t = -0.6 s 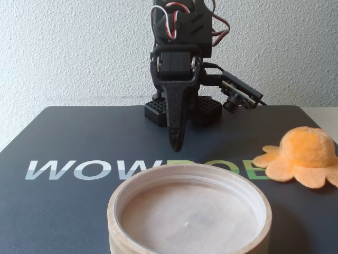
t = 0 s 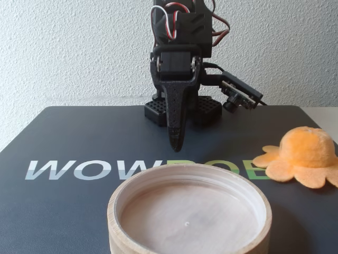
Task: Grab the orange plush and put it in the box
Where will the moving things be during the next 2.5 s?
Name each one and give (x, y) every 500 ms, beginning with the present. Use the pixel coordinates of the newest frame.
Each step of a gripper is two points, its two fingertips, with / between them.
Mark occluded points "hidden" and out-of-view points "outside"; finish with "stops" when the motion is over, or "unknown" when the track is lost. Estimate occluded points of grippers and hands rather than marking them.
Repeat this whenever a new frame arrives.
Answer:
orange octopus plush: (303, 157) (303, 157) (303, 157) (301, 156) (253, 138) (193, 117)
black robot gripper: (176, 147)/(177, 151) (190, 141)/(191, 145) (265, 122)/(262, 124) (323, 154)/(313, 149) (261, 136)/(257, 137) (204, 106)/(201, 113)

